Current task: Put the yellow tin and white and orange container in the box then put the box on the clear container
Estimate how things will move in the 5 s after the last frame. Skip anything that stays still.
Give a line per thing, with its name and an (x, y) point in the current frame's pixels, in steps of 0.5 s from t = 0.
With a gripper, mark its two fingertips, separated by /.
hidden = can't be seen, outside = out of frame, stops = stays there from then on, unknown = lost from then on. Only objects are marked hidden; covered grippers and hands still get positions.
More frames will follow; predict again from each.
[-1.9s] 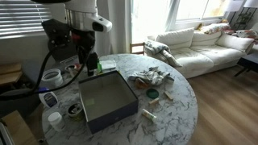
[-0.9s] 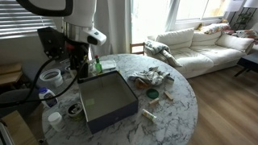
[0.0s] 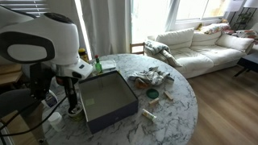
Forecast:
yellow tin: (76, 112) (76, 112) (76, 112) (76, 112) (76, 112) (76, 112) (74, 112) (76, 108) (72, 98) (71, 85) (91, 84)
gripper: (73, 106)/(68, 93) (72, 106)/(68, 92) (72, 109)/(67, 96) (73, 116)/(67, 103) (77, 117)/(74, 107) (76, 117)/(74, 111) (75, 115)/(75, 114) (78, 111)/(77, 109) (72, 103)/(72, 101) (73, 86)/(72, 85) (93, 87)/(93, 85)

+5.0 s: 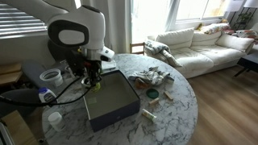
yellow tin: (91, 84) (99, 90) (102, 94) stops
white and orange container: (57, 122) (57, 122) (57, 122) (57, 122) (57, 122) (57, 122) (57, 122) (57, 122) (54, 120) (51, 119) (53, 115)
gripper: (93, 87)/(93, 85) (103, 92)/(102, 91) (104, 94)/(102, 91) (81, 94)/(79, 83) (57, 101)/(58, 86) (50, 105)/(51, 90) (39, 117)/(41, 101) (43, 124)/(46, 108) (50, 125)/(53, 112) (52, 123)/(54, 115) (39, 110)/(41, 102)

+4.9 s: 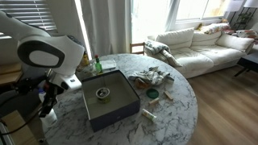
white and orange container: (49, 118) (66, 110) (83, 102) (93, 101) (95, 104) stops
gripper: (43, 117)/(45, 109) (50, 84)/(51, 78) (79, 91)/(78, 84) (90, 101)/(88, 95) (93, 104)/(92, 96) (102, 94)/(99, 83) (104, 94)/(100, 82) (120, 102)/(115, 89) (123, 110)/(117, 96) (123, 112)/(117, 98) (124, 113)/(118, 99)

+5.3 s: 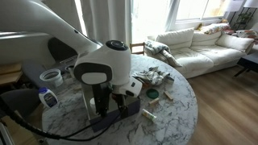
yellow tin: hidden hidden hidden hidden hidden hidden hidden (93, 72) (85, 69) (83, 68) (82, 65)
white and orange container: (96, 106) (96, 106) (96, 106) hidden hidden hidden hidden (86, 80) (78, 75) (74, 71) (73, 67)
dark blue open box: (110, 100) (110, 100) (110, 100) (112, 97) (113, 95) (114, 90) (109, 85) (96, 76) (85, 69) (82, 66) (82, 64)
gripper: (123, 117)/(117, 103) (120, 122)/(116, 108) (119, 118)/(118, 112) (119, 115)/(119, 114) (120, 113)/(119, 112) (119, 109)/(118, 108) (119, 104)/(118, 103) (112, 91)/(112, 90) (106, 83)/(106, 82) (102, 75)/(102, 75) (100, 71)/(99, 70)

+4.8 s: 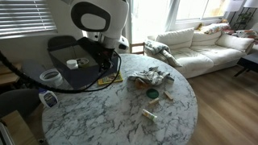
yellow tin: (82, 65) (81, 64) (79, 64) (76, 63) (74, 62) (76, 63) (76, 63) (75, 62) (73, 62) stops
white and orange container: (73, 68) (72, 67) (70, 67) (67, 65) (66, 64) (68, 65) (68, 65) (67, 64) (66, 64) stops
dark blue open box: (83, 64) (81, 64) (78, 63) (75, 61) (74, 60) (75, 61) (75, 61) (74, 61) (73, 60) stops
gripper: (101, 72)/(100, 72) (99, 71)/(99, 70) (98, 70)/(97, 69) (93, 66)/(93, 66) (92, 66)/(92, 65) (93, 67)/(93, 66) (93, 66)/(92, 66) (92, 66)/(91, 65) stops

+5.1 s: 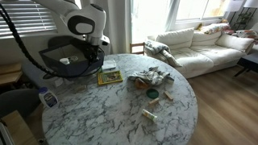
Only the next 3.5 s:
gripper: (90, 66)/(90, 66) (89, 65)/(89, 65) (89, 65)/(88, 65) (88, 65)/(88, 65) (90, 66)/(86, 63) (93, 66)/(83, 60) (94, 57)/(83, 50) (94, 39)/(82, 30)

